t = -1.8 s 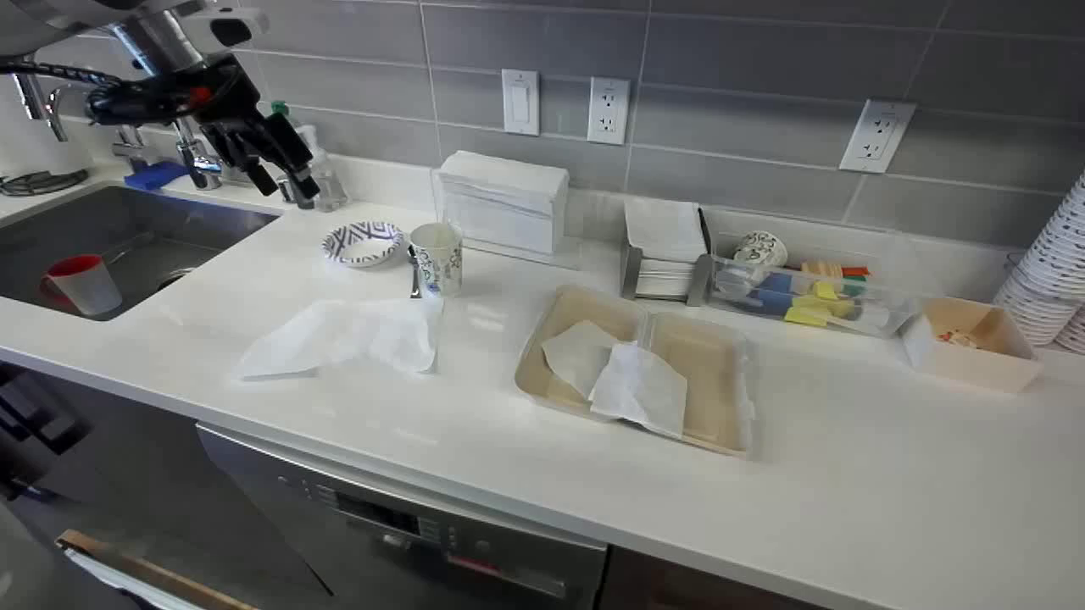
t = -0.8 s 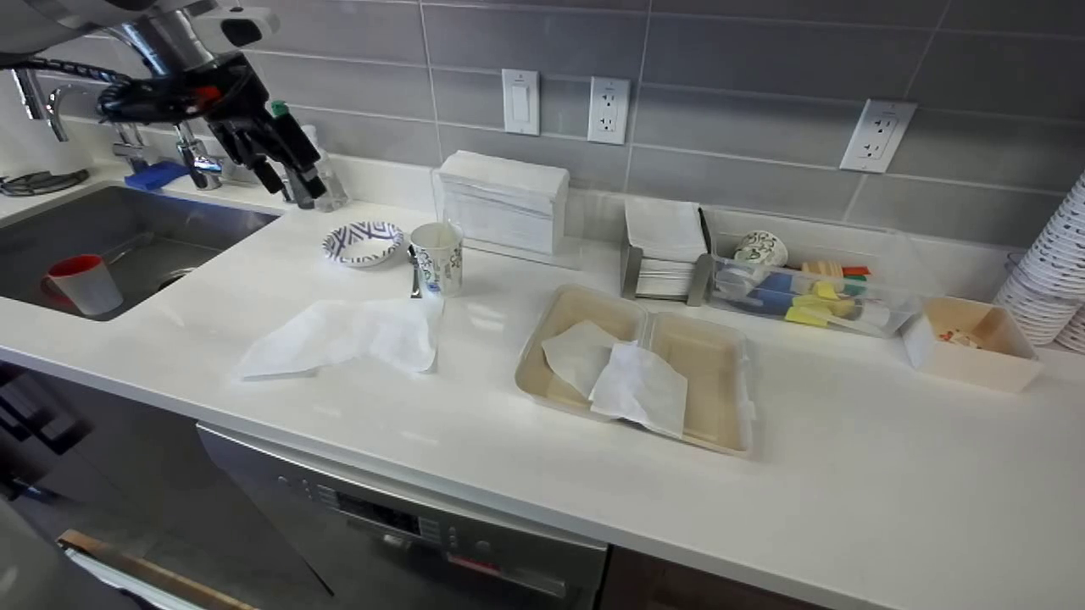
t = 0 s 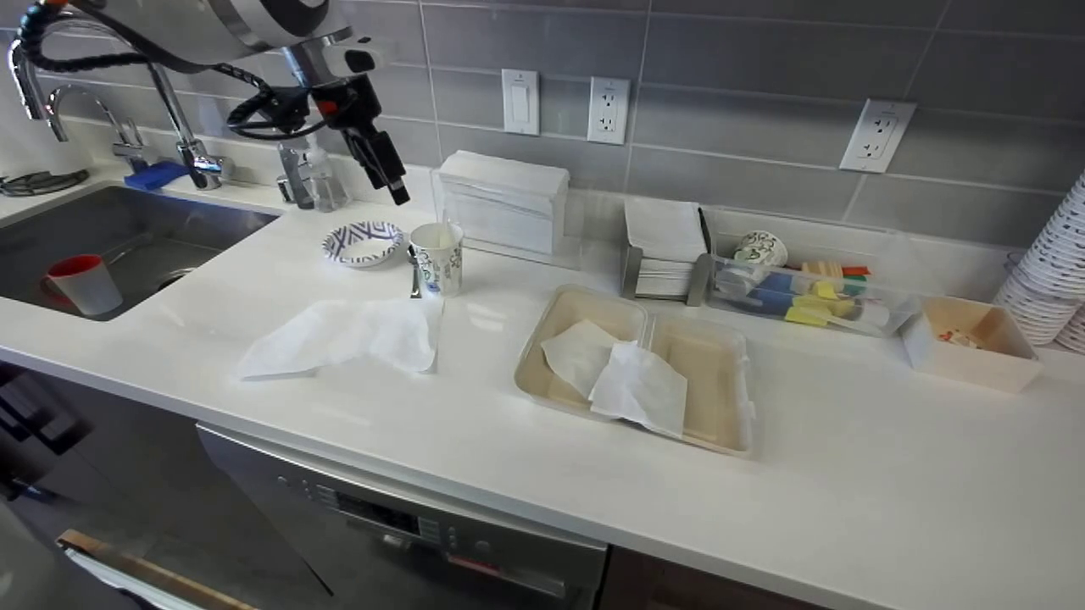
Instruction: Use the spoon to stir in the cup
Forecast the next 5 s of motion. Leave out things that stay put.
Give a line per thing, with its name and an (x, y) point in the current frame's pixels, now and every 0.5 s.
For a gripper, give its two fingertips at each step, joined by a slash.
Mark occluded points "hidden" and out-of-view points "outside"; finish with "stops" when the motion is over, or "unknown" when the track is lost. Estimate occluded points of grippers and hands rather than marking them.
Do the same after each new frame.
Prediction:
gripper: (404, 202)/(382, 188) (432, 206)/(421, 195) (444, 205)/(434, 197) (450, 211)/(441, 204) (453, 221)/(447, 217) (452, 218)/(448, 215) (449, 218)/(448, 218) (450, 217)/(447, 216) (456, 218)/(453, 217) (461, 222)/(459, 221) (463, 222)/(462, 221)

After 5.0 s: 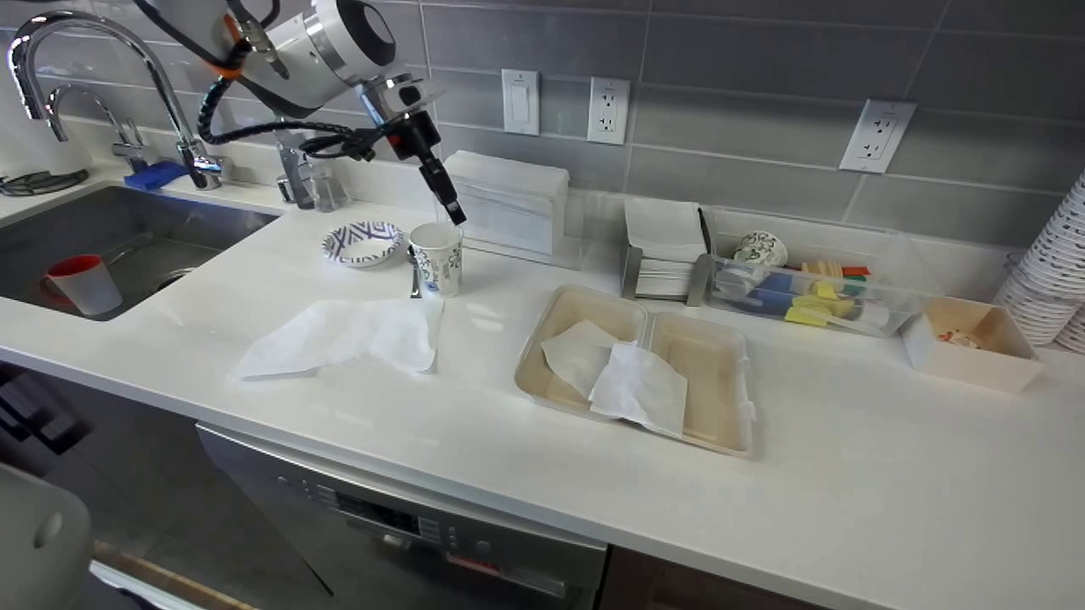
gripper: (463, 222)/(462, 221) (464, 220)/(463, 219) (451, 206)/(451, 205) (444, 208)/(445, 208) (450, 206)/(451, 205) (449, 207)/(450, 206) (455, 206)/(456, 205) (452, 209)/(453, 208) (446, 211)/(447, 210) (452, 216)/(453, 215) (466, 210)/(467, 209)

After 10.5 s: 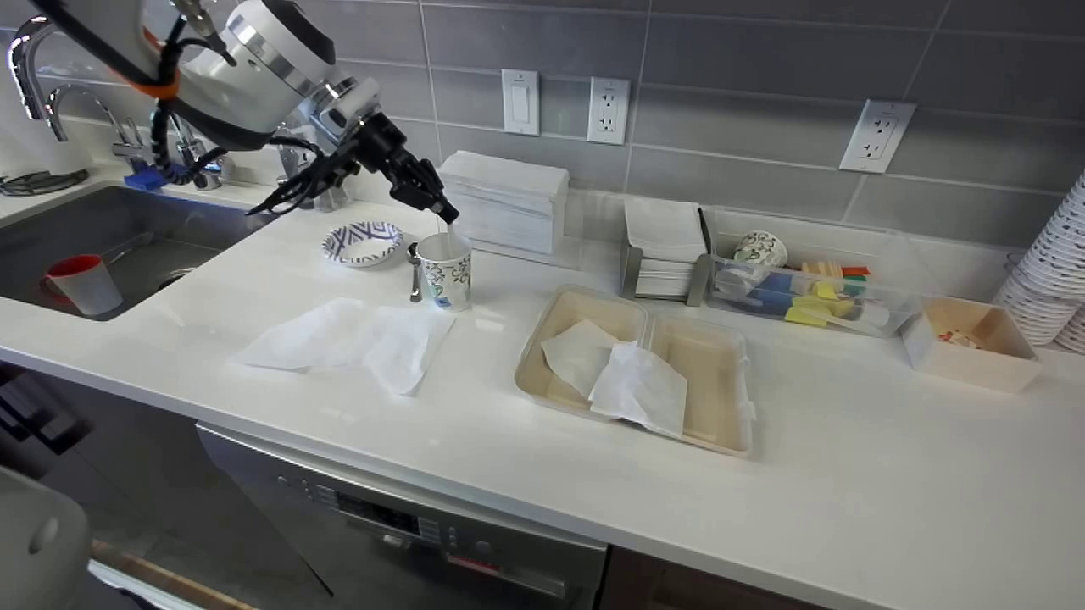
gripper: (455, 218)/(456, 217) (447, 221)/(447, 220) (440, 227)/(440, 226) (447, 233)/(448, 232) (460, 225)/(461, 224) (455, 227)/(455, 226) (443, 232)/(443, 231) (443, 234)/(444, 233) (452, 229)/(453, 228) (450, 231)/(454, 226) (427, 212)/(429, 201)

